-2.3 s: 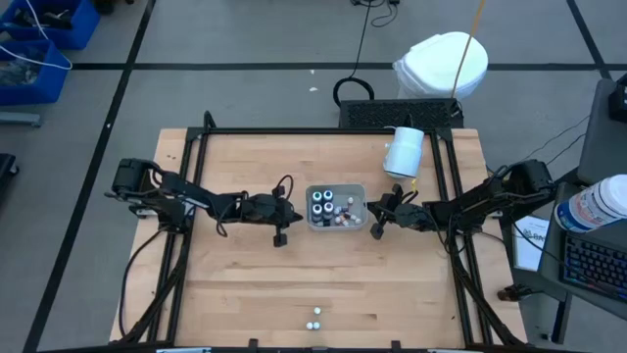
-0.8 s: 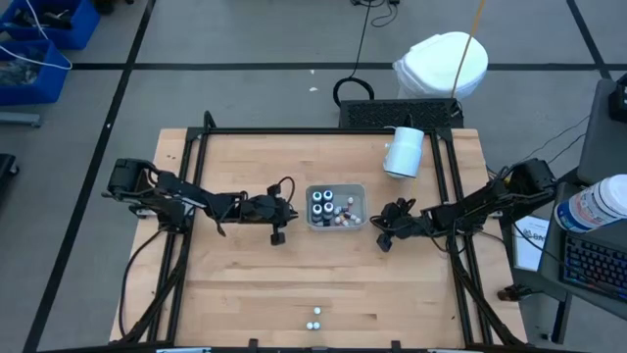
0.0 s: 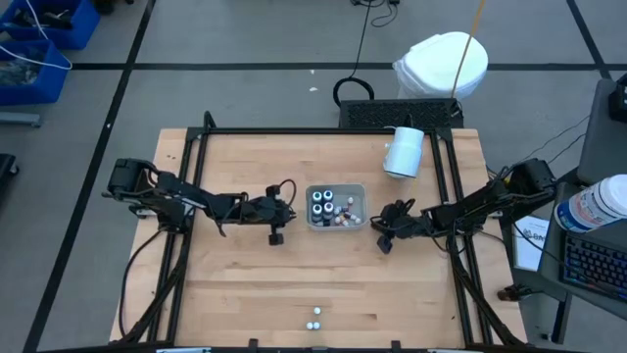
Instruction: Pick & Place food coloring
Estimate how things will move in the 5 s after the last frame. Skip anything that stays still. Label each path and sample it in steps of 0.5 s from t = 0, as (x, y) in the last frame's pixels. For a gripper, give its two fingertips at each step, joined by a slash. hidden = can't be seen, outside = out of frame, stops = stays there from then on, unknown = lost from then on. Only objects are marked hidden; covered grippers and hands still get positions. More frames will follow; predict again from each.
robot's left gripper: (297, 213)/(297, 216) (290, 214)/(290, 217) (289, 221)/(289, 224) (289, 225)/(289, 228) (290, 219)/(290, 222) (290, 221)/(290, 224) (292, 229)/(292, 232) (297, 276)/(296, 279) (305, 307)/(303, 311) (288, 267)/(287, 270) (282, 236)/(281, 239)
robot's right gripper: (371, 226)/(371, 226) (365, 235)/(365, 235) (362, 237)/(362, 237) (362, 232)/(362, 232) (361, 230)/(361, 230) (361, 227)/(361, 227) (361, 227)/(361, 227) (361, 227)/(361, 227) (362, 228)/(362, 228) (359, 233)/(359, 233) (338, 255)/(338, 255)

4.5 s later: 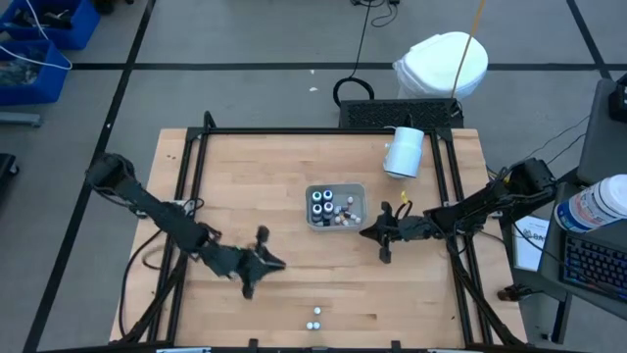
white-capped food coloring bottle: (317, 311) (317, 311) hidden hidden (317, 311) (317, 311) (317, 311) (317, 311) (317, 311) (324, 291) (336, 256)
robot's left gripper: (288, 267)/(287, 270) (282, 236)/(281, 239) stops
robot's right gripper: (359, 233)/(359, 233) (338, 255)/(338, 255) (308, 298)/(308, 298) (318, 316)/(311, 306) (319, 315)/(311, 303) (319, 320)/(311, 309) (317, 319)/(311, 308) (318, 318)/(313, 309) (317, 316)/(314, 311) (318, 313)/(316, 311) (329, 257)/(329, 254)

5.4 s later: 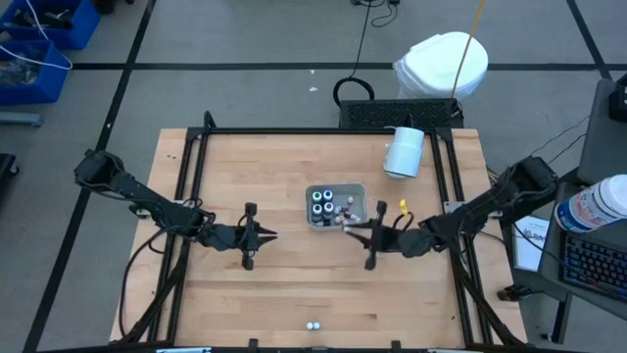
white-capped food coloring bottle: (346, 228) (344, 215) (343, 201) stops
robot's right gripper: (344, 232)/(345, 228) (344, 211)/(345, 209) (341, 201)/(342, 199) (340, 197)/(341, 195) (340, 195)/(341, 193) (339, 197)/(342, 192) (342, 193)/(345, 188) (366, 206)/(366, 206) (376, 205)/(376, 205) (376, 207)/(376, 207) (367, 211)/(367, 211)

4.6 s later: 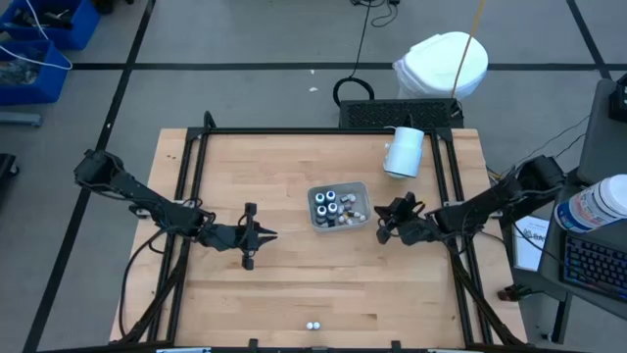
robot's left gripper: (279, 234)/(279, 237) (279, 234)/(279, 237) (279, 234)/(279, 237) (278, 234)/(278, 237) (278, 234)/(278, 237) (276, 243)/(276, 246) (282, 265)/(282, 266) (297, 327)/(297, 327) (315, 336)/(313, 344) (315, 321)/(312, 340) (312, 316)/(309, 335)
robot's right gripper: (374, 208)/(374, 208) (367, 212)/(367, 212) (365, 217)/(365, 217) (369, 220)/(369, 220) (369, 246)/(369, 246) (358, 270)/(358, 270) (358, 266)/(358, 266) (358, 266)/(358, 266) (360, 269)/(360, 269) stops

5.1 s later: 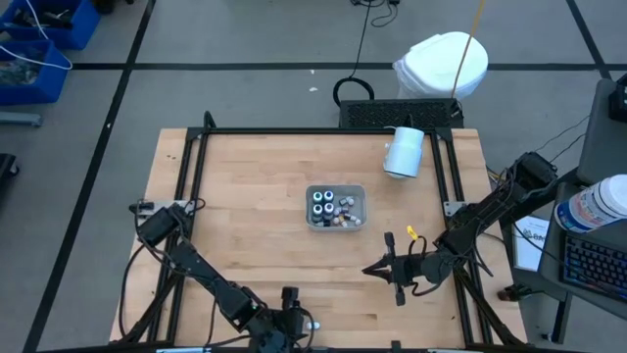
white-capped food coloring bottle: (310, 326) (310, 326) (310, 326) (310, 326) (310, 326) (310, 326) (311, 326) (311, 326) (310, 324) (313, 308) (341, 264)
robot's left gripper: (312, 316)/(309, 335) (315, 318)/(312, 337) (314, 317)/(312, 336) (313, 314)/(311, 332) (313, 313)/(311, 332) (314, 316)/(312, 330) (315, 319)/(313, 335) (314, 321)/(313, 332) (314, 324)/(314, 330) (313, 308)/(312, 315) (355, 251)/(356, 258)

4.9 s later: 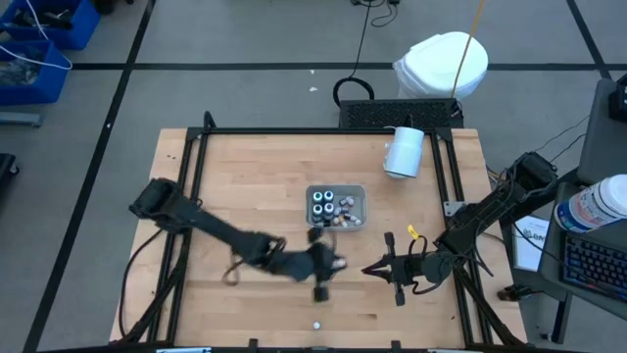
white-capped food coloring bottle: (339, 263) (348, 268) (353, 263) (353, 243) (354, 223) hidden hidden hidden hidden hidden hidden
robot's left gripper: (346, 260)/(347, 267) (357, 255)/(358, 262) (356, 271)/(356, 278) (356, 279)/(355, 286) (359, 229)/(361, 235) (356, 212)/(359, 217) (356, 211)/(359, 216) (365, 216)/(365, 222) (357, 209)/(355, 215) stops
robot's right gripper: (362, 272)/(362, 272) (362, 271)/(362, 271) (362, 272)/(362, 272) (364, 280)/(363, 277) (368, 286)/(367, 283) stops

